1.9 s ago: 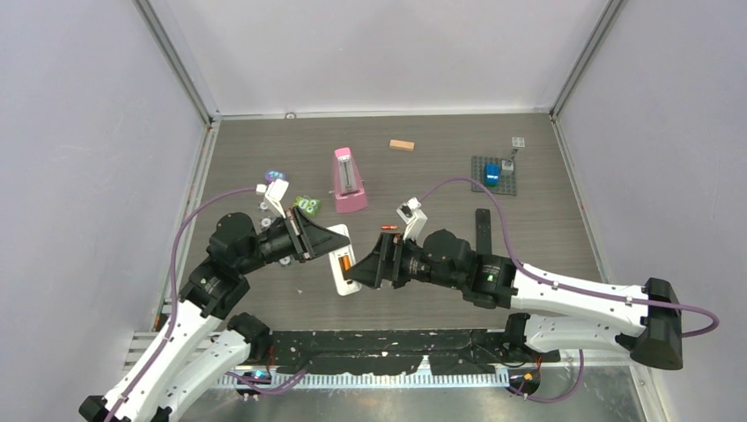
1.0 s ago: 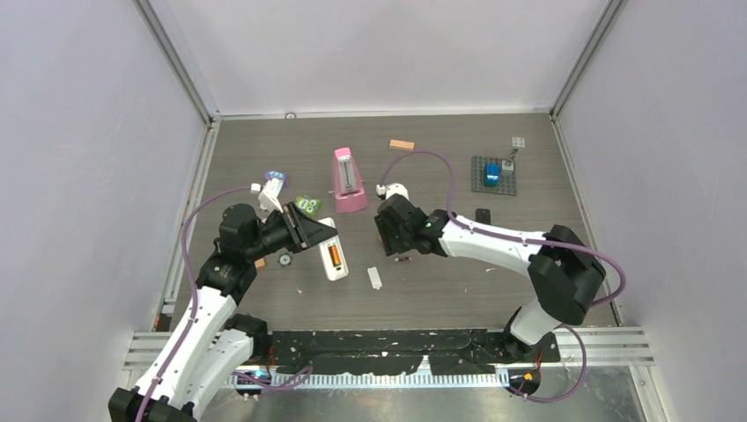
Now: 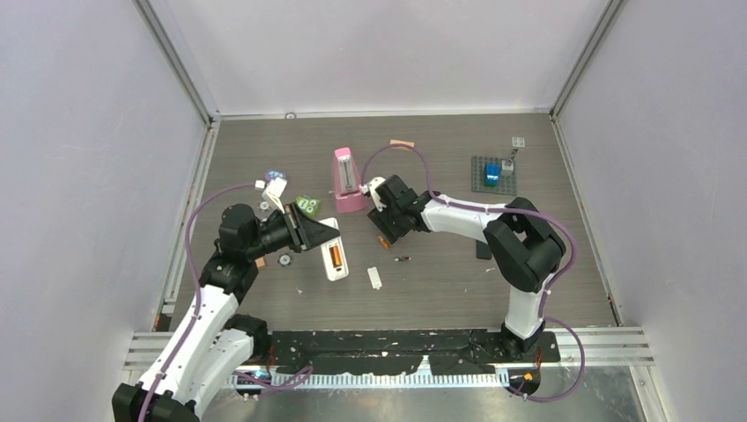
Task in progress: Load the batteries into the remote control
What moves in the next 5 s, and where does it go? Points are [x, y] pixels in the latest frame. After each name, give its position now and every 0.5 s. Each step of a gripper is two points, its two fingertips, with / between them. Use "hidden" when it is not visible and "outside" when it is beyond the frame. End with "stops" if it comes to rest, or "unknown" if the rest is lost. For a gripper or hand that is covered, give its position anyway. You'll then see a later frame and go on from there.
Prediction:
white remote control: [333, 249] [332, 249] [330, 249] [330, 249] [330, 248] [336, 237] [343, 226] [343, 226] stops
orange battery: [383, 241] [383, 241] hidden hidden hidden hidden [351, 237] stops
orange battery: [336, 255] [335, 255] [334, 256] [334, 256] [334, 254] [341, 242] [349, 229] stops
robot's left gripper: [334, 231]/[337, 230] [333, 230]/[336, 230] [330, 231]/[333, 231] [330, 232]/[333, 231] [329, 231]/[332, 231] [330, 216]/[333, 216] [337, 206]/[338, 205] [337, 207]/[337, 205] [340, 211]/[340, 209] stops
robot's right gripper: [388, 236]/[401, 224] [390, 239]/[404, 227] [375, 246]/[386, 237] [381, 244]/[385, 241] [382, 254]/[384, 252] [375, 270]/[375, 267] [356, 246]/[357, 244] [352, 243]/[354, 242] [349, 239]/[351, 238] stops

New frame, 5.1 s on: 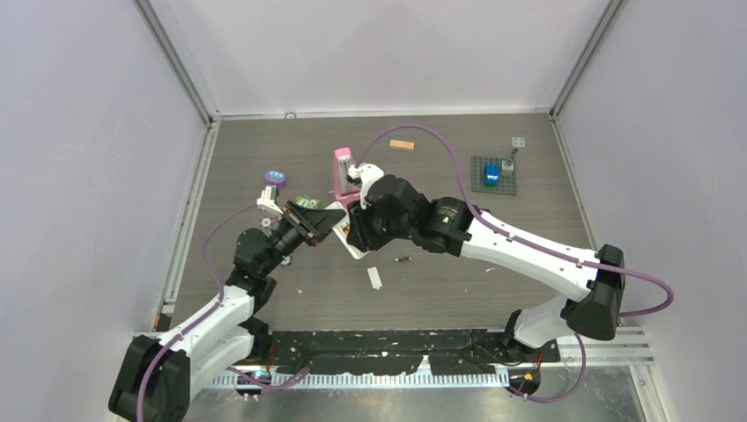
orange battery: [348, 232] [345, 228] [342, 224] [340, 223] [340, 224] [338, 225] [337, 227] [339, 233] [340, 240] [340, 245] hidden
robot's left gripper: [342, 213]/[342, 210] [342, 210]/[341, 207] [337, 204]/[333, 200] [333, 202]/[329, 198] [333, 206]/[329, 202] [332, 206]/[328, 202] [332, 207]/[329, 203] [330, 203]/[328, 200] [337, 214]/[338, 213] [335, 218]/[337, 217] [332, 223]/[334, 221]
robot's right gripper: [348, 241]/[356, 236] [354, 238]/[373, 226] [352, 240]/[374, 230] [347, 229]/[366, 226] [344, 229]/[357, 228] [344, 229]/[353, 228] [345, 231]/[354, 231] [342, 232]/[352, 231] [341, 236]/[367, 231] [333, 254]/[359, 238] [326, 259]/[345, 244]

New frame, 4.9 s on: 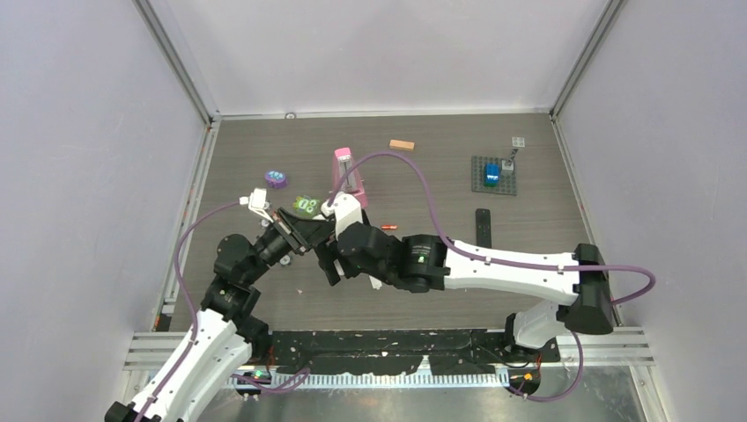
white remote control: hidden hidden hidden [337, 249] [322, 240] [311, 237] stops
orange battery: hidden hidden hidden [341, 253] [327, 243] [317, 239] stops
orange battery: hidden hidden hidden [343, 251] [329, 242] [318, 237] stops
robot's left gripper: [333, 222]/[335, 221] [331, 225]/[333, 224] [337, 242]/[339, 241] [330, 242]/[332, 240] [312, 234]/[315, 230] [301, 231]/[303, 227] stops
robot's right gripper: [322, 262]/[348, 242] [327, 259]/[344, 243] [343, 269]/[354, 247] [355, 273]/[377, 243] [382, 293]/[388, 283] [377, 292]/[378, 285] [375, 291]/[375, 287] [373, 287]/[373, 284] [377, 286]/[377, 273] [379, 283]/[379, 277] [376, 278]/[376, 277]

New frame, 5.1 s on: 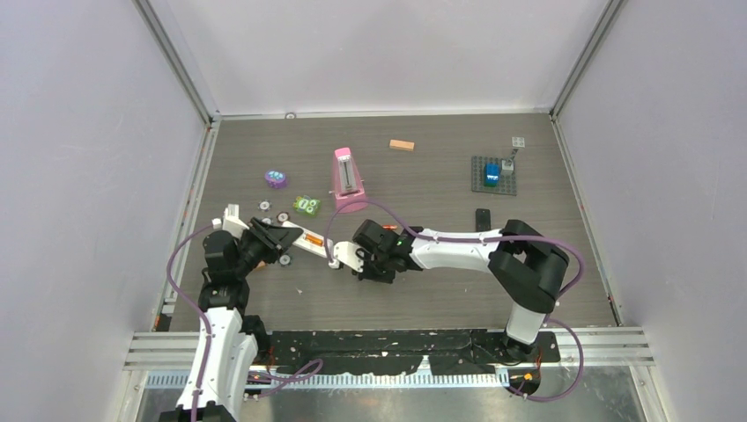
white remote control: [307, 239] [312, 244] [315, 236] [315, 230] [313, 227] [312, 226] [314, 225] [315, 226] [316, 228] [309, 229] [306, 230]
orange battery: [314, 242] [318, 246] [320, 238] [320, 231] [318, 228] [318, 227] [319, 226] [320, 227] [320, 229] [315, 230] [314, 233]
orange battery: [315, 240] [319, 244] [322, 236] [321, 229] [320, 225] [319, 223] [320, 223] [321, 224] [322, 226] [317, 229] [315, 231]
robot's left gripper: [297, 233]/[300, 229] [300, 237]/[302, 234] [306, 231]/[305, 227] [306, 222]/[303, 219] [304, 219]/[301, 216] [303, 218]/[300, 215] [304, 218]/[300, 214] [303, 217]/[299, 214] [305, 222]/[303, 218] [300, 226]/[302, 222] [298, 227]/[300, 223]
robot's right gripper: [376, 277]/[376, 276] [368, 262]/[368, 261] [342, 242]/[342, 242] [328, 223]/[328, 224] [326, 221]/[326, 221] [326, 222]/[326, 222] [332, 225]/[332, 226] [340, 231]/[341, 234] [343, 241]/[349, 244] [341, 326]/[355, 307] [344, 371]/[342, 342]

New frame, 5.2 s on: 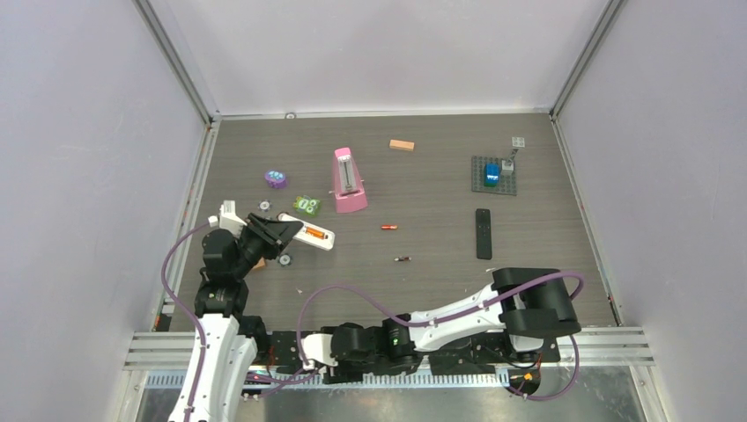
white remote control: [306, 231] [306, 231] [307, 232] [310, 234] [319, 248] [334, 259] [342, 262] [338, 266] stops
orange battery: [314, 234] [315, 234] [315, 234] [317, 236] [326, 250] [340, 261] [348, 262] [344, 266] stops
orange battery: [315, 232] [316, 233] [316, 233] [318, 234] [327, 248] [341, 259] [349, 261] [344, 264] stops
white battery cover: hidden hidden hidden hidden [362, 246] [370, 244] [381, 242] [380, 242] [373, 240] [360, 244] [351, 248]
robot's left gripper: [298, 227]/[300, 223] [298, 227]/[300, 223] [298, 227]/[301, 223] [299, 228]/[301, 224] [310, 241]/[311, 236] [332, 261]/[335, 256] [333, 253]/[336, 247] [317, 270]/[324, 249] [316, 283]/[324, 259] [336, 252]/[339, 229] [346, 252]/[347, 233]
robot's right gripper: [338, 371]/[336, 343] [336, 368]/[334, 349] [332, 357]/[332, 355] [353, 323]/[353, 321] [368, 252]/[370, 250] [388, 244]/[390, 243] [393, 247]/[395, 246] [393, 245]/[395, 244] [386, 243]/[388, 242] [373, 246]/[375, 244] [356, 248]/[358, 246]

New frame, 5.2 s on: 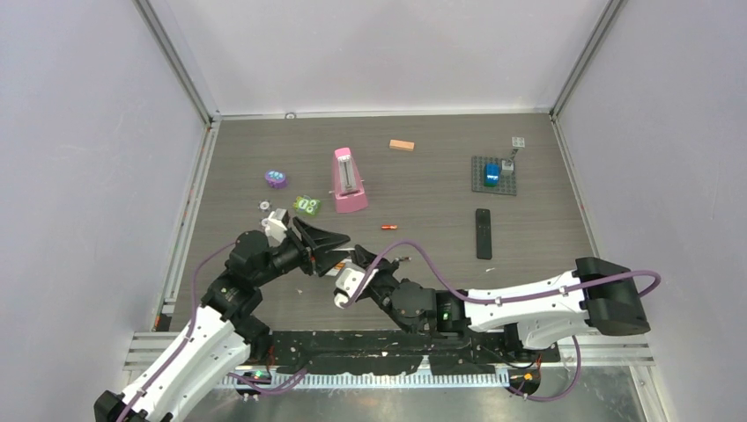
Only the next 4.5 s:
white battery cover: [349, 248] [348, 246] [347, 246] [347, 242] [339, 232] [333, 225] [333, 226] [332, 229] [331, 232] [348, 245]
robot's left gripper: [348, 251]/[348, 237] [348, 246]/[347, 239] [348, 245]/[348, 243] [346, 242]/[346, 241] [336, 229]/[336, 228] [332, 224]/[332, 223] [332, 225]/[332, 224] [332, 227]/[332, 227] [332, 228]/[331, 228] [327, 240]/[328, 238]
robot's right gripper: [353, 248]/[355, 246] [356, 246]/[358, 244] [356, 248]/[357, 247] [348, 266]/[369, 241] [370, 245]/[405, 219] [363, 242]/[380, 235] [341, 237]/[352, 237] [340, 225]/[346, 228] [340, 230]/[341, 230] [359, 241]/[360, 240]

